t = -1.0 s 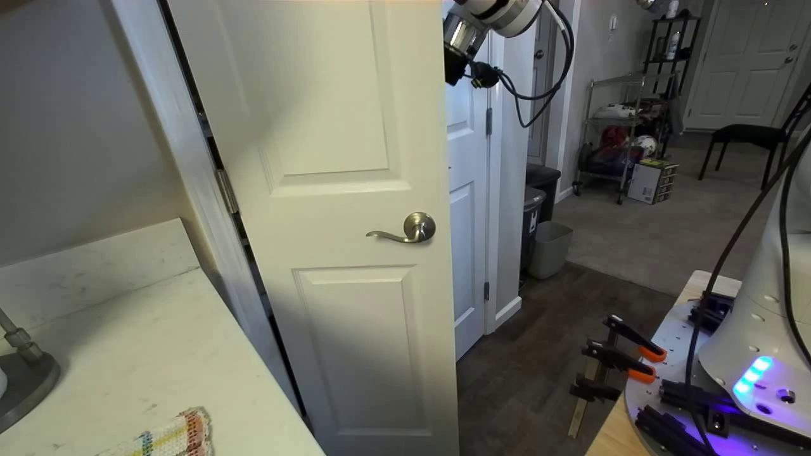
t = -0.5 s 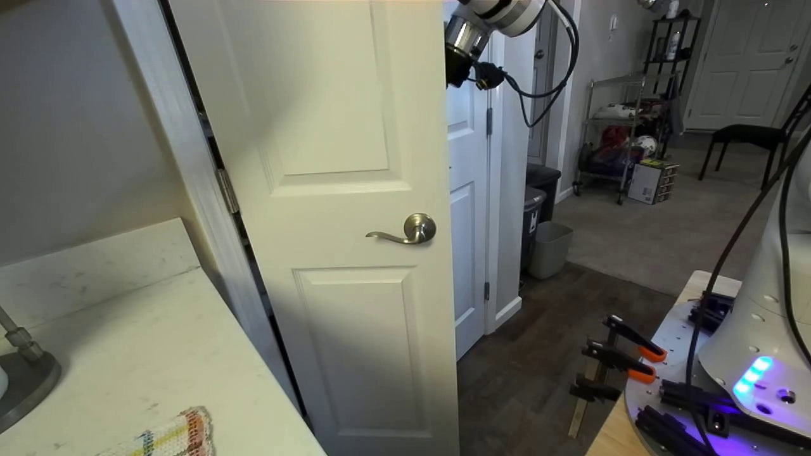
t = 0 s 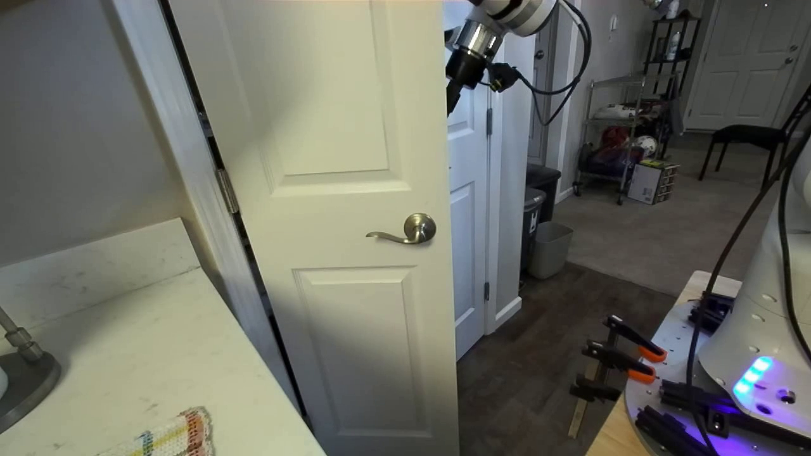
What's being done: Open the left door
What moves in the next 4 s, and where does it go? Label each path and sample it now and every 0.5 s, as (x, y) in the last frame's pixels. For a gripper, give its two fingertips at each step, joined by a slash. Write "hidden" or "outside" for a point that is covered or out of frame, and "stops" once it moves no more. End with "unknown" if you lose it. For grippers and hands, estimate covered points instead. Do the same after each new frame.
gripper: (434, 134)/(433, 134) (437, 139)/(448, 135) (424, 139)/(441, 135) (398, 147)/(422, 141) (389, 146)/(419, 139) (363, 142)/(400, 133) (343, 146)/(383, 134) (334, 156)/(360, 146) (329, 158)/(351, 148)

